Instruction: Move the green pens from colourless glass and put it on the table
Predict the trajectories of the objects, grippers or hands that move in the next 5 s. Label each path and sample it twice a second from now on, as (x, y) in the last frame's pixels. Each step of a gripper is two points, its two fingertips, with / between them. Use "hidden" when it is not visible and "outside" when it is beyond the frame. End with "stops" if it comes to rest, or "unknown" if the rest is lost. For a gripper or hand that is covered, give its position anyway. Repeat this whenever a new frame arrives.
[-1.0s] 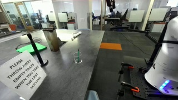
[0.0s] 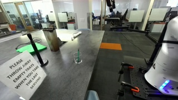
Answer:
gripper: (113, 9)/(111, 12) (107, 14)/(102, 17) (92, 27)/(82, 30) (87, 39)/(77, 41) (85, 43)/(76, 46) (85, 43)/(76, 46) (83, 46)/(74, 46) (83, 49)/(76, 49) (83, 52)/(77, 52) (81, 53)/(77, 54) (80, 54)/(76, 54)

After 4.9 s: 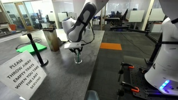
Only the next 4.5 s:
green pen: (78, 56) (78, 56) (78, 54) (76, 52) (74, 48) (72, 56) (73, 62) (73, 62) (70, 66) (70, 66)
gripper: (80, 54)/(76, 54) (79, 55)/(77, 55) (79, 55)/(78, 55) (78, 52)/(76, 52) (74, 46)/(73, 46) (72, 54)/(71, 55) (74, 62)/(73, 63) (74, 61)/(71, 63) (69, 56)/(61, 59) (70, 49)/(61, 52)

